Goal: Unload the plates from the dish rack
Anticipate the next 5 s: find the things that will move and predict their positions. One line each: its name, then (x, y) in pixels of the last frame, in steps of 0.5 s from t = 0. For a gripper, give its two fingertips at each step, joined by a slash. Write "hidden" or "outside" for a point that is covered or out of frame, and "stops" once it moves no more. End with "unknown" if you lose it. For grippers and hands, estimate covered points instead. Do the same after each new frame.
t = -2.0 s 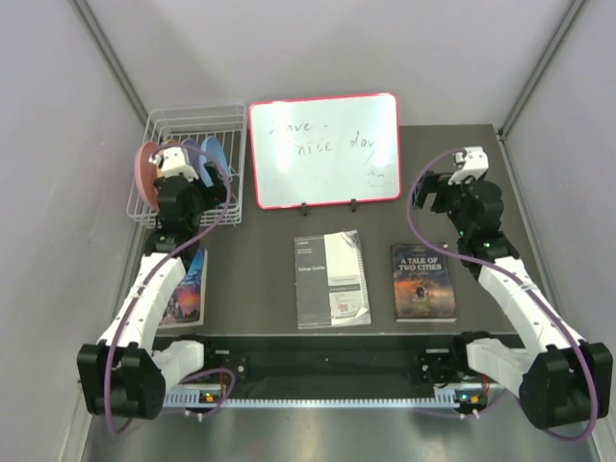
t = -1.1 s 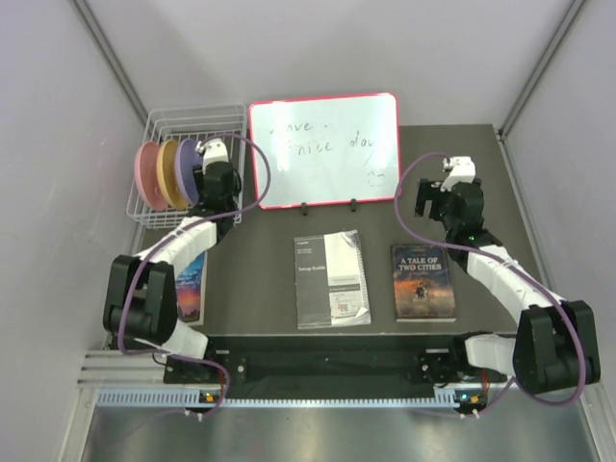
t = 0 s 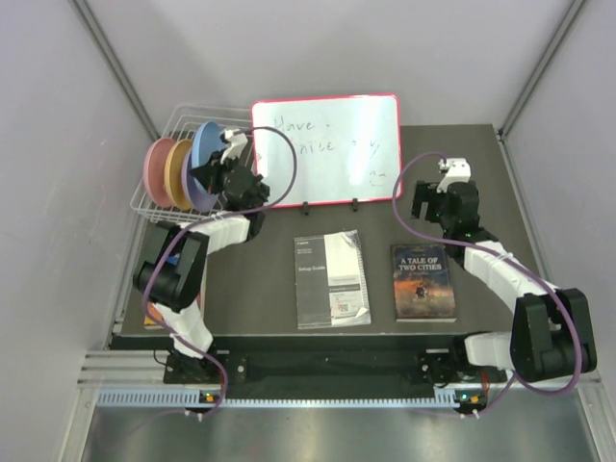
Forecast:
blue plate: (206, 157) (221, 151) (270, 149) (305, 180) (345, 182) (406, 180) (454, 195) (448, 196) stops
robot's left gripper: (192, 170)/(192, 170) (175, 157)/(175, 157) (238, 166)/(238, 166) (269, 188)/(269, 188) (277, 194)/(281, 193) (232, 185)/(265, 180) (207, 188)/(239, 182) (186, 190)/(219, 180) (172, 190)/(200, 180) (185, 184)/(186, 184) (183, 181)/(184, 181)
robot's right gripper: (414, 200)/(446, 199) (398, 198)/(428, 196) (348, 191)/(372, 183) (337, 182)/(356, 176) (342, 178)/(343, 178) (482, 171)/(483, 172) (482, 207)/(484, 208) (469, 196)/(488, 210) (477, 188)/(498, 202) (472, 189)/(492, 203) (467, 190)/(487, 203)

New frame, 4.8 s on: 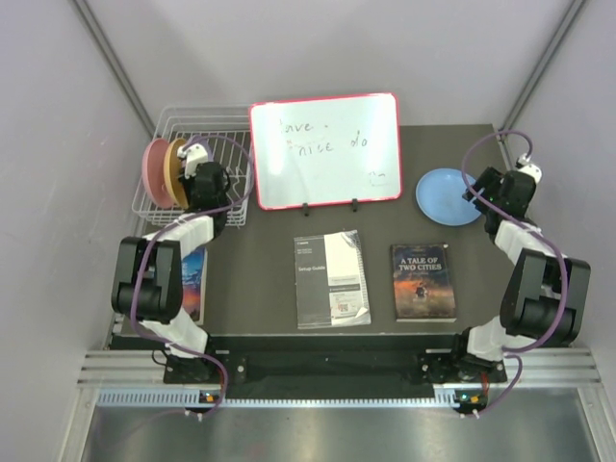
purple plate: (198, 173) (184, 159) (234, 155) (291, 171) (320, 186) (379, 169) (450, 175) (457, 188) (447, 197) stops
robot's left gripper: (184, 185)/(186, 185) (177, 178)/(179, 177) (201, 158)/(203, 157) (265, 185)/(267, 185) (293, 197)/(295, 197) (273, 193)/(298, 191) (222, 178)/(256, 175) (196, 179)/(232, 172) (188, 183)/(223, 174) (156, 191)/(188, 177) (154, 189)/(179, 176)
robot's right gripper: (469, 189)/(489, 203) (464, 191)/(485, 204) (441, 166)/(468, 173) (365, 187)/(385, 185) (338, 189)/(353, 186) (378, 178)/(379, 178) (489, 184)/(491, 185) (472, 202)/(478, 207) (472, 192)/(491, 207) (478, 189)/(499, 203) (471, 190)/(490, 203)

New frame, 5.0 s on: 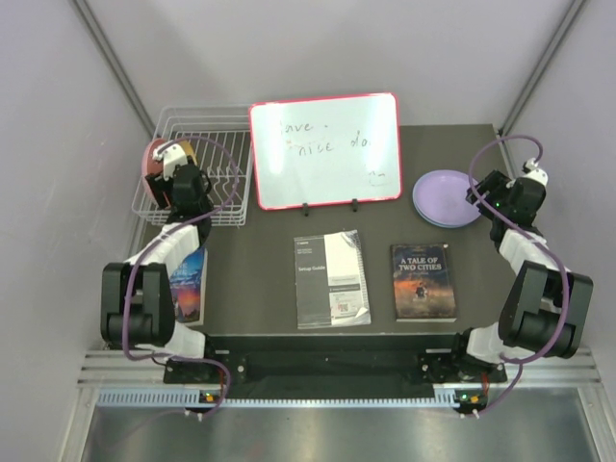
yellow plate: (180, 173) (179, 173) (178, 173) (173, 179) (176, 179) (194, 161) (203, 141) (253, 152) (292, 178) (306, 186) (405, 162)
pink plate: (158, 173) (158, 174) (158, 176) (152, 185) (156, 186) (167, 176) stops
robot's left gripper: (157, 188)/(179, 177) (163, 184)/(165, 183) (161, 183)/(161, 183) (149, 191)/(149, 191) (158, 189)/(158, 189) (177, 172)/(177, 172) (168, 158)/(168, 158) (224, 168)/(224, 168) (259, 188)/(259, 188) (272, 194)/(272, 194) (236, 189)/(266, 183)
robot's right gripper: (471, 190)/(490, 203) (469, 190)/(485, 201) (468, 190)/(486, 202) (468, 187)/(489, 199) (468, 187)/(489, 199) (464, 189)/(485, 201) (455, 189)/(476, 200) (375, 179)/(398, 175) (333, 186)/(354, 180) (336, 177)/(337, 176) (432, 170)/(433, 170)

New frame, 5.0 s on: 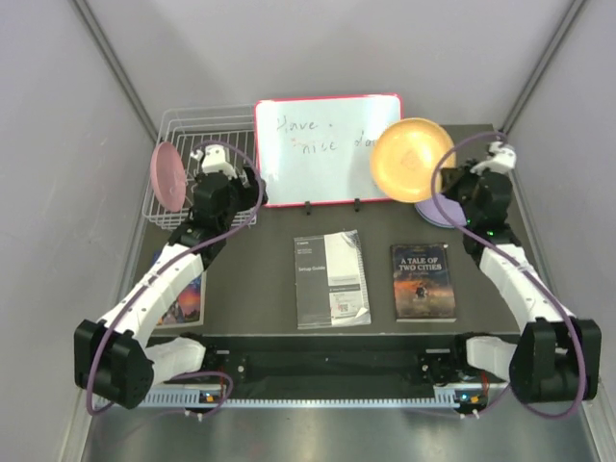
yellow plate: (413, 160) (445, 184) (454, 193) (448, 195) stops
robot's left gripper: (232, 188)/(262, 182) (168, 186)/(204, 172) (146, 195)/(178, 177) (145, 195)/(176, 177) (123, 189)/(148, 172) (131, 183)/(150, 172) (142, 180)/(144, 178) (130, 186)/(158, 170) (125, 174)/(154, 156) (145, 173)/(175, 162) (148, 172)/(176, 162)
robot's right gripper: (444, 170)/(444, 170) (480, 199)/(480, 200) (480, 205)/(484, 208) (472, 196)/(494, 210) (467, 193)/(489, 206) (461, 194)/(481, 207) (460, 193)/(480, 206) (459, 193)/(479, 206) (457, 192)/(476, 205) (454, 193)/(473, 206) (452, 195)/(471, 208)

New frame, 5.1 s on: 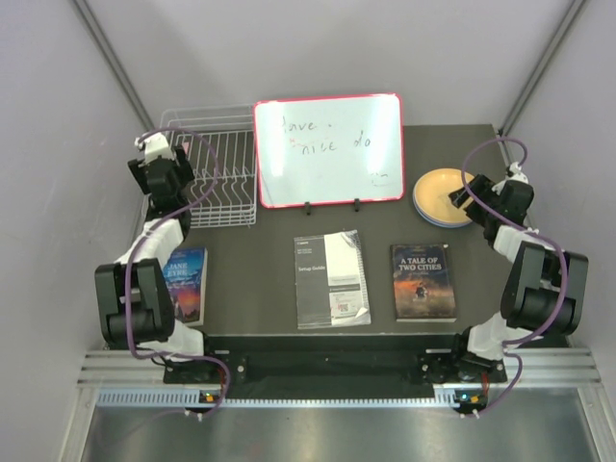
pink plate: (174, 176) (174, 176) (174, 176) hidden (183, 155) (203, 124) (256, 155) (301, 183) (314, 189) (411, 172) (456, 192)
robot's left gripper: (150, 171)/(178, 162) (156, 165)/(186, 157) (163, 179)/(187, 174) (158, 185)/(159, 184) (164, 170)/(165, 169) (171, 144)/(173, 143) (254, 189)/(255, 189) (273, 196)/(274, 195) (280, 203)/(282, 202) (250, 195)/(277, 191) (244, 190)/(272, 186)
robot's right gripper: (452, 195)/(470, 208) (452, 193)/(470, 206) (450, 195)/(468, 207) (450, 195)/(468, 208) (449, 196)/(467, 209) (424, 184)/(444, 190) (349, 185)/(367, 180) (330, 183)/(349, 180) (339, 182)/(339, 182) (449, 177)/(449, 178) (487, 207)/(488, 207)

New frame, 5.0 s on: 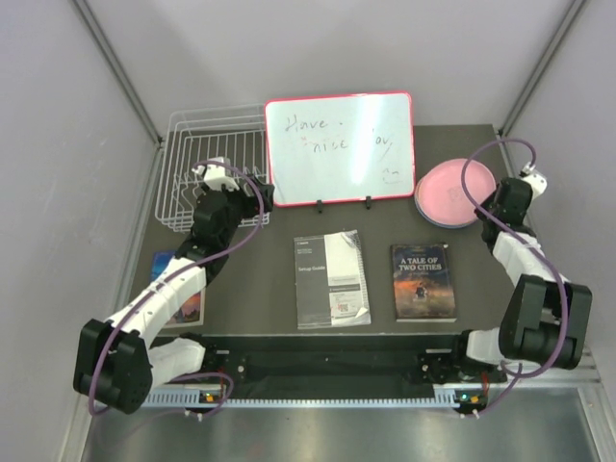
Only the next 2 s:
robot's left gripper: (244, 190)/(272, 186) (241, 190)/(270, 186) (232, 192)/(263, 188) (221, 204)/(252, 203) (215, 202)/(247, 200)
robot's right gripper: (487, 205)/(488, 206) (474, 199)/(492, 212) (453, 180)/(479, 188) (405, 212)/(438, 212) (423, 205)/(458, 209)

